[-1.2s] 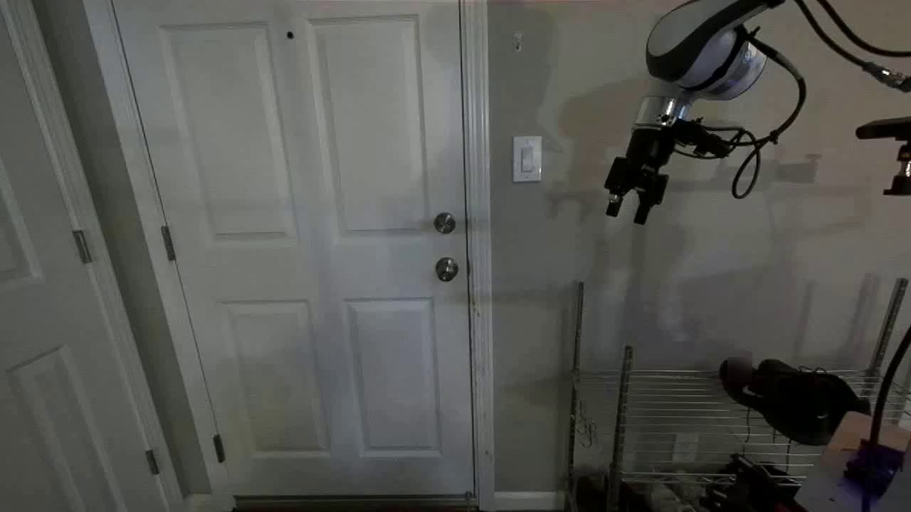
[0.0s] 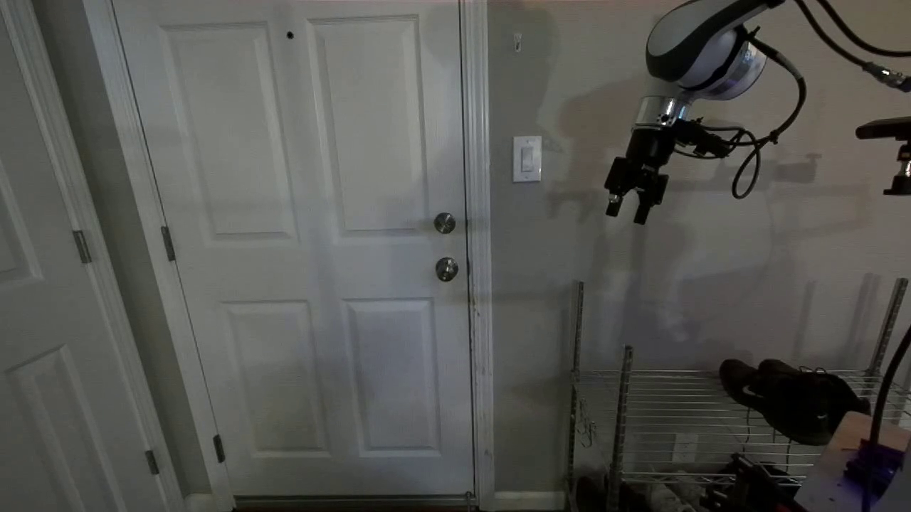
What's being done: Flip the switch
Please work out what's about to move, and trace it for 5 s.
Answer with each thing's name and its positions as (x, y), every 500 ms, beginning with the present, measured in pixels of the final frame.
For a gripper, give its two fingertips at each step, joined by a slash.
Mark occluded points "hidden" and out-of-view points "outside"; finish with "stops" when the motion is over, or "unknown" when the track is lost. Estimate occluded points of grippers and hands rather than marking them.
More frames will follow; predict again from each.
black robot gripper: (612, 215)/(639, 222) (589, 231)/(606, 236) (567, 248)/(572, 250) (551, 225)/(555, 226) (542, 206)/(546, 207) (536, 186)/(540, 187) (531, 169)/(535, 170) (527, 160)/(531, 161) (524, 156)/(529, 157) stops

